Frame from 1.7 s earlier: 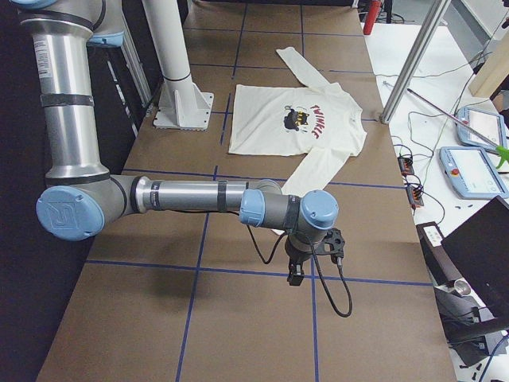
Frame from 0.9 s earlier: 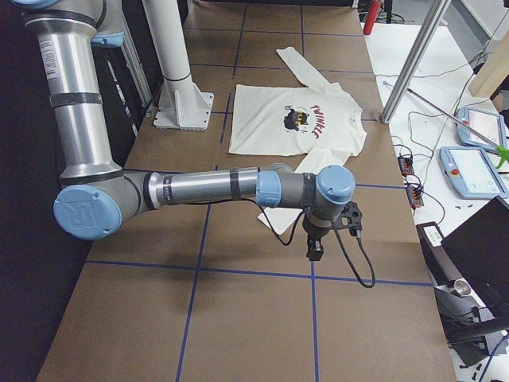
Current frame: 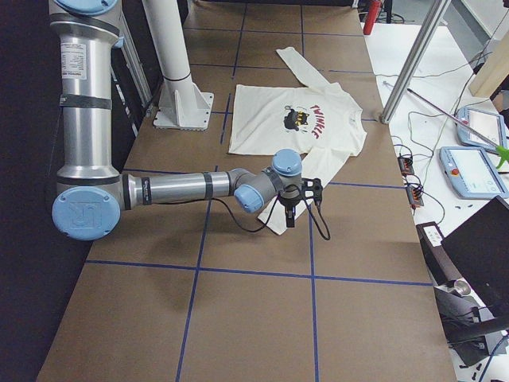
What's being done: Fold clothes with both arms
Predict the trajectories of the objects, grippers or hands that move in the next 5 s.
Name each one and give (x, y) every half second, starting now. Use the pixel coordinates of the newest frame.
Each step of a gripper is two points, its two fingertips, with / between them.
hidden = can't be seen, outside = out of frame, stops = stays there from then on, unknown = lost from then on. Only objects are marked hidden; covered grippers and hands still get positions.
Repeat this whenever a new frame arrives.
cream long-sleeved shirt: (301, 131) (301, 131) (301, 131) (301, 131) (301, 131) (301, 130) (301, 130) (301, 128) (300, 124) (299, 119) (298, 118)
robot's right gripper: (292, 202)/(292, 224) (282, 209)/(282, 230) (272, 213)/(272, 233) (269, 214)/(269, 234) (268, 216)/(268, 236) (268, 219)/(268, 230) (271, 216)/(271, 216) (286, 198)/(286, 198) (320, 141)/(320, 142) (331, 84)/(331, 85) (306, 74)/(306, 75)

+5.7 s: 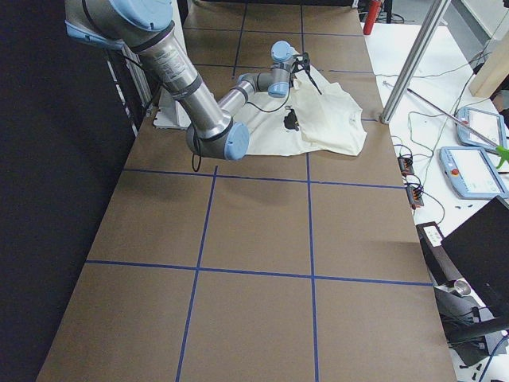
robot's left gripper: outside/(304, 0) outside/(304, 1) outside/(304, 1) outside/(304, 1) outside/(304, 1) outside/(305, 4) (310, 14)/(310, 21) (299, 29)/(302, 35) (287, 43)/(291, 50) (283, 46)/(287, 53) (283, 46)/(286, 53)
robot's right gripper: (291, 80)/(291, 81) (291, 75)/(291, 76) (291, 73)/(291, 73) (289, 74)/(289, 75) (290, 64)/(292, 75) (293, 60)/(294, 78) (301, 75)/(301, 90) (311, 115)/(313, 131) (311, 136)/(314, 152) stops

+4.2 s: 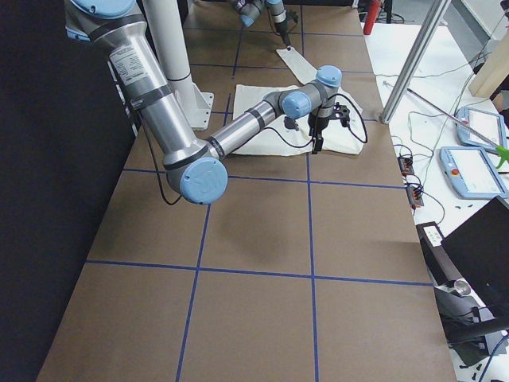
robot's left gripper: (285, 44)/(289, 51) (283, 46)/(287, 53) (283, 47)/(286, 53) (284, 50)/(286, 53) (285, 51)/(285, 51) (288, 51)/(288, 51) (311, 53)/(311, 53) (320, 51)/(320, 52) (318, 63)/(318, 63) (319, 93)/(319, 93) (308, 124)/(308, 124)
robot's right gripper: (311, 137)/(314, 153) (311, 137)/(314, 153) (310, 136)/(313, 152) (310, 134)/(313, 151) (309, 135)/(312, 152) (304, 143)/(307, 160) (293, 165)/(294, 184) (287, 179)/(287, 198) stops

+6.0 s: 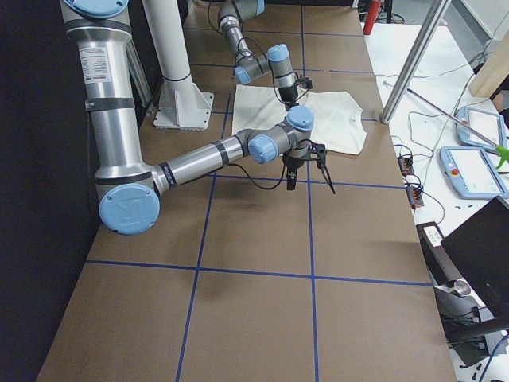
robot's left gripper: (293, 122)/(299, 127) (289, 90)/(292, 97) (280, 59)/(280, 66) (278, 58)/(278, 64) (278, 58)/(277, 64) (278, 59)/(277, 65) (278, 59)/(277, 66) (278, 60)/(278, 67) (270, 68)/(271, 75) (249, 77)/(252, 83) (237, 85)/(240, 92)
robot's right gripper: (290, 169)/(289, 188) (279, 146)/(276, 163) (247, 137)/(243, 153) (231, 145)/(227, 159) (230, 145)/(227, 157) (233, 147)/(230, 158) (234, 148)/(231, 157) (233, 152)/(233, 152) (234, 142)/(234, 142) (234, 135)/(234, 136) (235, 134)/(235, 134)

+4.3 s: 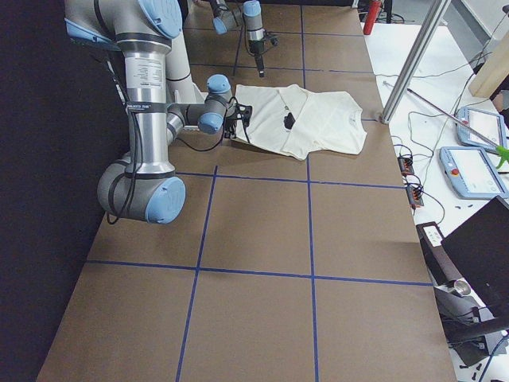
cream long-sleeved shirt: (298, 120) (298, 120) (298, 120) (298, 120) (298, 120) (298, 120) (294, 117) (279, 113) (277, 112) (285, 113) (293, 114)
robot's left gripper: (259, 73)/(261, 79) (240, 83)/(243, 89) (237, 86)/(239, 93) (239, 84)/(242, 91) (239, 85)/(241, 91) (240, 87)/(240, 87) (238, 79)/(238, 79) (226, 66)/(226, 66) (220, 60)/(220, 60) (248, 53)/(248, 53) (280, 58)/(281, 59)
robot's right gripper: (234, 137)/(234, 138) (234, 134)/(234, 135) (235, 134)/(235, 134) (236, 134)/(236, 134) (236, 134)/(236, 135) (236, 134)/(236, 135) (235, 132)/(234, 133) (222, 130)/(222, 130) (216, 123)/(216, 123) (254, 121)/(254, 122) (294, 127)/(293, 127)

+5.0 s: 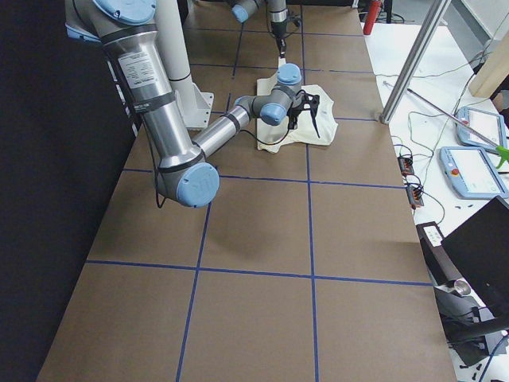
cream long-sleeved shirt: (293, 114) (296, 113) (299, 113) (301, 113) stops
robot's left gripper: (281, 59)/(281, 59) (304, 64)/(304, 64) (312, 70)/(312, 70) (313, 71)/(313, 72) (314, 74)/(314, 74) (315, 74)/(316, 74) (316, 74)/(316, 74) (316, 74)/(316, 74) (314, 67)/(319, 73) (313, 58)/(319, 64) (312, 57)/(317, 63)
robot's right gripper: (294, 127)/(294, 127) (316, 132)/(316, 133) (323, 137)/(323, 137) (325, 135)/(325, 135) (329, 135)/(329, 135) (333, 137)/(333, 138) (334, 137)/(334, 137) (334, 135)/(333, 139) (323, 120)/(320, 134) (307, 118)/(304, 134) (298, 130)/(294, 146)

